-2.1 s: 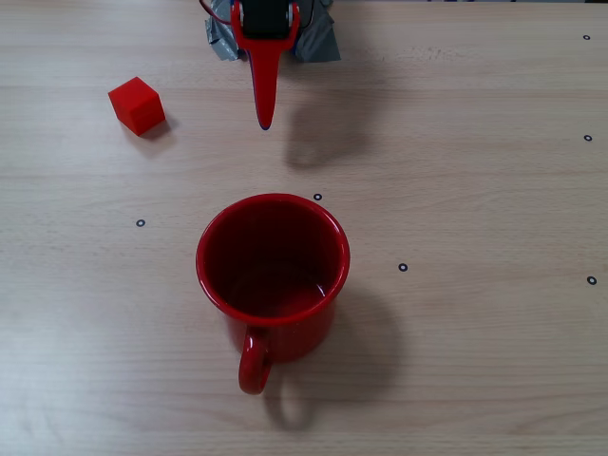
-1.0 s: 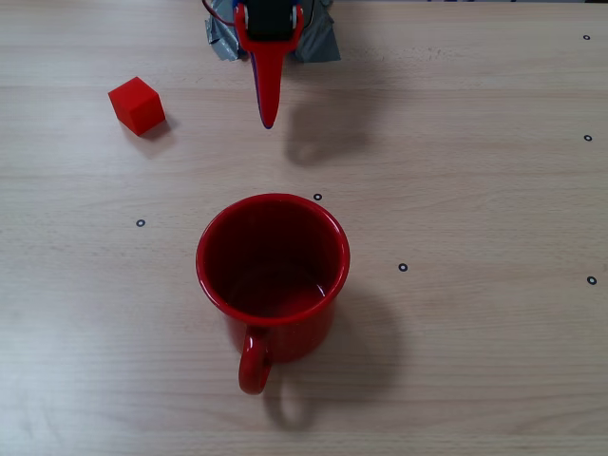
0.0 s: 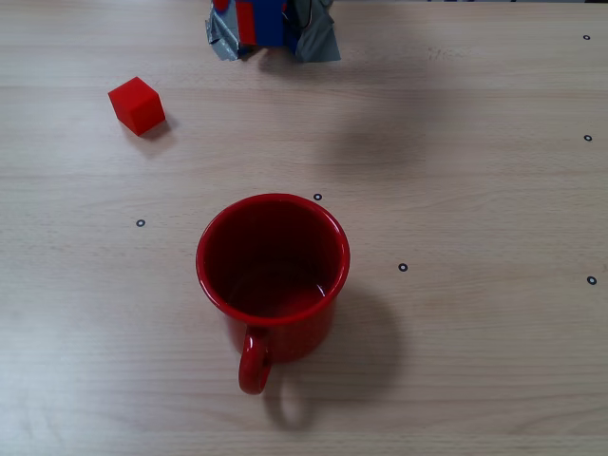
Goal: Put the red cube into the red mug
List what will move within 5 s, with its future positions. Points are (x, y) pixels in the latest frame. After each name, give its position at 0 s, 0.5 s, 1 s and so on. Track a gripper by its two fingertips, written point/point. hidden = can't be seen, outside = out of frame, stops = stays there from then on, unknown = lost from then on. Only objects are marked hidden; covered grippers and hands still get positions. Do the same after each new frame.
red and blue gripper: (220, 9)/(221, 8) outside outside outside (74, 60)/(145, 18) (66, 72)/(146, 33) (56, 91)/(147, 56) (68, 111)/(153, 74) (81, 132)/(158, 91) (96, 135)/(160, 95) (114, 126)/(158, 90)

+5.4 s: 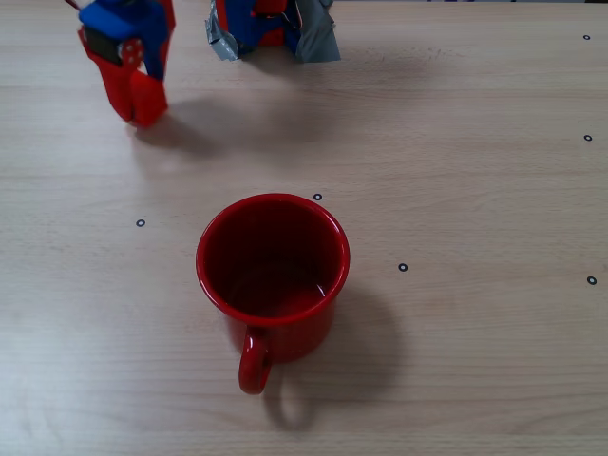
red cube: (142, 100) (92, 46) (71, 10) (80, 0) (160, 41) (268, 123) (269, 212) (269, 253) (268, 293) (264, 303) (262, 304)
red and blue gripper: (128, 120)/(157, 86) (73, 68)/(110, 32) (50, 31)/(90, 2) (62, 7)/(97, 0) (153, 53)/(170, 33) (271, 148)/(268, 102) (276, 235)/(272, 186) (284, 275)/(277, 215) (292, 316)/(282, 243) (264, 233)/(263, 193) (234, 101)/(237, 85)

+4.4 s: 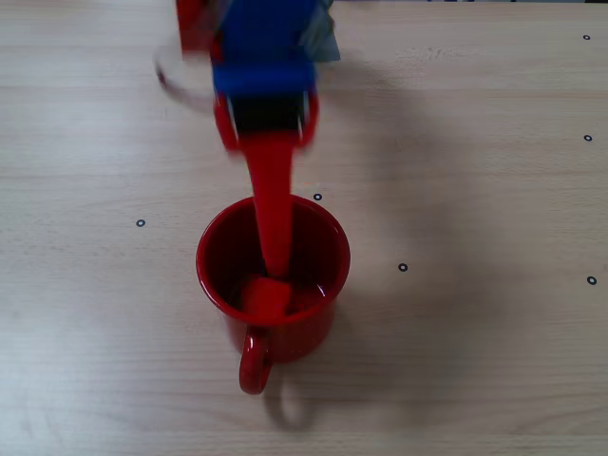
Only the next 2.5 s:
red and blue gripper: (277, 276)/(274, 228) (234, 114)/(237, 95) (235, 51)/(237, 44) (249, 74)/(249, 74) (259, 117)/(259, 119) (258, 123)/(258, 125)

